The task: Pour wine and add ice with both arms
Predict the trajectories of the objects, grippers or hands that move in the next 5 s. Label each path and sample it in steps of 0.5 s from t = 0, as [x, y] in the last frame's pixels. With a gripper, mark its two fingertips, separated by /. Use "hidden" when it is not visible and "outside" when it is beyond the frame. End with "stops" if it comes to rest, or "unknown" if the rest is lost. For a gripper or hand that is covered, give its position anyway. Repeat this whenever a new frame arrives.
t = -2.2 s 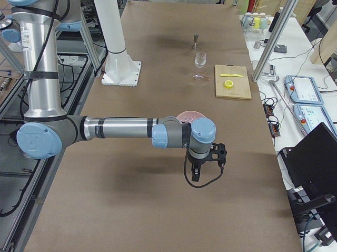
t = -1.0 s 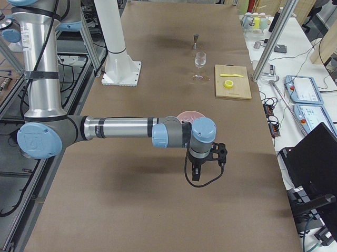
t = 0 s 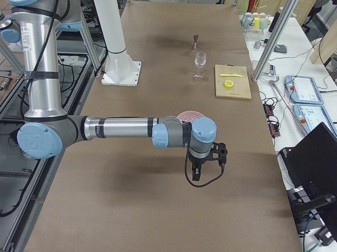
robot's left gripper: outside outside outside outside outside outside/[200, 2] [194, 9]/[196, 13] [184, 18]/[186, 23] [176, 27]/[179, 33] [175, 33]/[179, 39] [179, 37]/[183, 42]

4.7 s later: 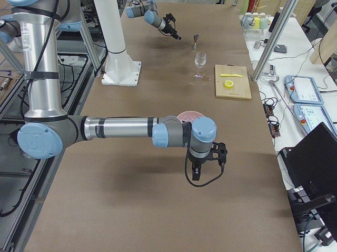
steel jigger: [195, 41] [195, 41] [195, 41] [195, 41] [195, 41] [195, 41] [195, 41] [195, 41] [196, 39] [198, 35] [199, 32]
robot's left gripper: [176, 34]/[180, 40] [179, 38]/[183, 43] [182, 39]/[186, 45] [187, 39]/[191, 45] [190, 39]/[194, 45] [191, 39]/[196, 45] [193, 39]/[198, 45] [194, 39]/[198, 44] [196, 41]/[198, 43] [198, 39]/[199, 40] [201, 32]/[202, 34]

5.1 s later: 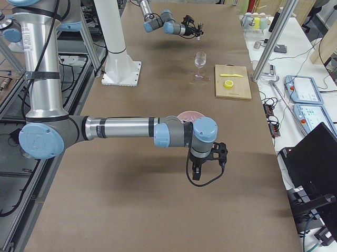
steel jigger: [200, 31] [202, 29] [203, 28] [204, 29] [203, 30] [201, 34] [198, 37] [196, 40] [198, 39] [199, 38] [201, 37]
robot's left gripper: [201, 32]/[203, 33] [205, 30]/[206, 32] [206, 29]/[207, 31] [207, 30]/[207, 32] [204, 37]/[204, 38] [202, 40]/[202, 42] [199, 46]/[198, 48] [197, 45]/[195, 47] [198, 43]/[196, 45] [198, 42]/[196, 45] [199, 39]/[197, 42]
robot's right gripper: [196, 158]/[195, 177] [196, 158]/[195, 177] [196, 158]/[195, 176] [196, 157]/[196, 175] [197, 155]/[197, 173] [201, 152]/[201, 169] [203, 148]/[202, 165] [203, 146]/[202, 164] [203, 145]/[202, 162] stops

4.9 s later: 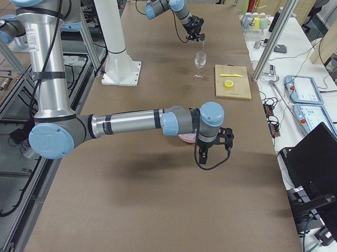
steel jigger: [201, 37] [202, 38] [203, 38] [204, 39] [205, 39] [207, 30] [210, 20] [207, 23] [204, 26] [201, 29] [198, 30]
robot's left gripper: [199, 39]/[197, 42] [200, 38]/[198, 41] [201, 37]/[199, 39] [203, 38]/[201, 40] [204, 37]/[202, 39] [204, 32]/[202, 35] [208, 24]/[207, 26] [214, 22]/[214, 24] [210, 23]/[210, 25] [202, 33]/[202, 34] [198, 32]/[199, 33]
robot's right gripper: [202, 143]/[202, 161] [202, 143]/[202, 161] [202, 143]/[201, 160] [201, 139]/[200, 156] [201, 137]/[200, 154] [201, 136]/[200, 154] [202, 135]/[201, 152] stops

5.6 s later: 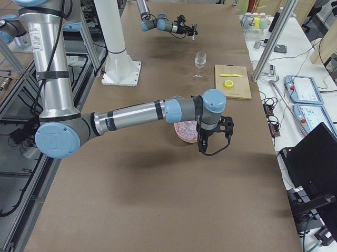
steel jigger: [194, 31] [192, 34] [189, 36] [187, 38] [187, 38] [187, 40] stops
robot's left gripper: [196, 33]/[196, 34] [194, 34]/[195, 36] [190, 38]/[191, 39] [190, 39]/[190, 40] [190, 39]/[190, 41] [189, 40]/[189, 41] [188, 40]/[189, 42] [187, 39]/[188, 43] [185, 39]/[186, 45] [179, 39]/[180, 45] [173, 40]/[173, 46]

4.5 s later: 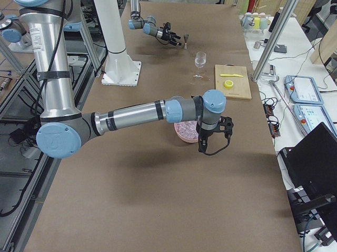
robot's left gripper: [179, 39]/[180, 45] [173, 40]/[172, 46] [169, 38]/[168, 43] [169, 28]/[167, 32] [183, 20]/[182, 25] [198, 12]/[198, 18] [210, 7]/[210, 14] [214, 1]/[212, 8] stops
robot's right gripper: [201, 133]/[201, 150] [201, 133]/[201, 150] [201, 134]/[200, 150] [201, 133]/[200, 150] [200, 132]/[199, 148] [197, 125]/[197, 141] [195, 120]/[197, 134] [193, 114]/[198, 126] [189, 115]/[196, 126] [190, 119]/[197, 129] [191, 121]/[198, 130]

